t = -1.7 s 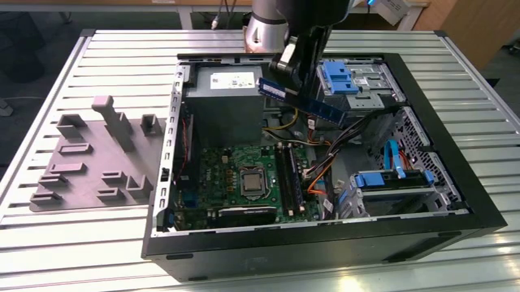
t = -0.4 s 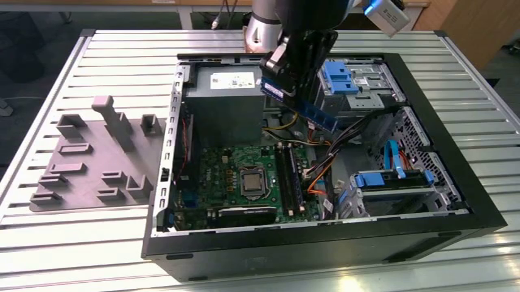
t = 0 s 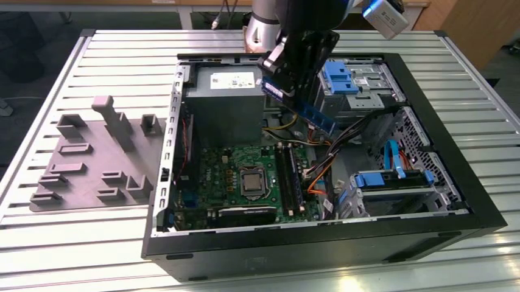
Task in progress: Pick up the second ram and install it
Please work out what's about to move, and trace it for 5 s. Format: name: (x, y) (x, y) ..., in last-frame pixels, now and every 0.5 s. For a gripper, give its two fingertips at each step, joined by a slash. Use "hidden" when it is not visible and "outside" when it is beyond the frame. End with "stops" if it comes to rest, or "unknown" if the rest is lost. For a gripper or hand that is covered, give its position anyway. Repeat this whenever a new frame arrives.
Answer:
blue RAM stick: (298, 105) (299, 108) (300, 110) (301, 112) (299, 114) (298, 116) (297, 118) (295, 119) (293, 121) stops
gripper: (291, 115)/(289, 116) (293, 116)/(291, 118) (295, 117)/(293, 119) (294, 119)/(292, 120) (293, 120)/(291, 121) (292, 121)/(290, 122) (292, 122)/(289, 122) (291, 123)/(288, 123) stops

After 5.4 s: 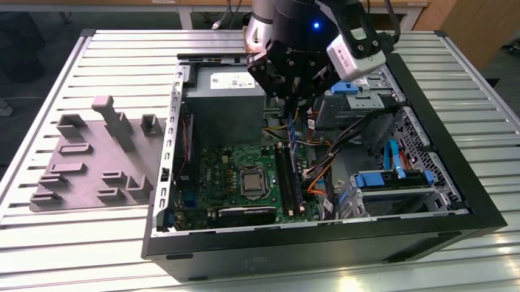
blue RAM stick: (291, 124) (293, 129) (296, 135) (296, 140) (296, 142) (295, 143) (295, 144) (294, 145) (294, 147) (293, 149) (293, 152)
gripper: (289, 125)/(286, 125) (292, 128)/(289, 128) (293, 132)/(290, 132) (292, 135)/(290, 136) (292, 137)/(290, 137) (292, 137)/(290, 137) (292, 137)/(290, 138) (292, 139)/(289, 139) (291, 142)/(289, 142) stops

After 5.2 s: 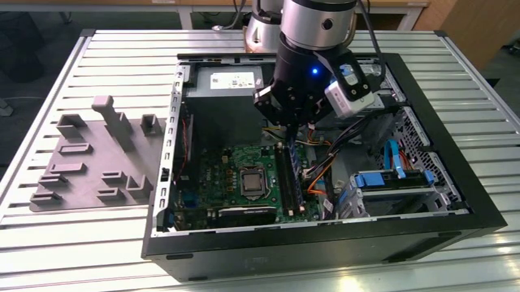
blue RAM stick: (292, 152) (292, 153) (292, 153) (292, 154) (292, 154) (292, 155) (292, 156) (292, 158) (291, 161) (291, 163) (291, 165)
gripper: (291, 146)/(288, 146) (291, 147)/(288, 147) (290, 147)/(288, 147) (290, 147)/(288, 147) (290, 148)/(288, 148) (290, 148)/(288, 148) (290, 149)/(288, 149) (290, 152)/(287, 152) (290, 155)/(287, 155) (289, 157)/(287, 157) (289, 160)/(287, 160)

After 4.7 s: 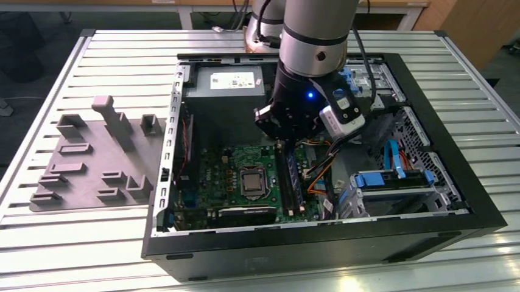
blue RAM stick: (291, 164) (290, 166) (290, 167) (290, 167) (290, 168) (289, 171) stops
gripper: (289, 158)/(287, 159) (289, 161)/(287, 161) (289, 162)/(287, 162) (289, 162)/(287, 162) (289, 163)/(286, 163) (288, 166)/(286, 166) (288, 167)/(286, 167) stops

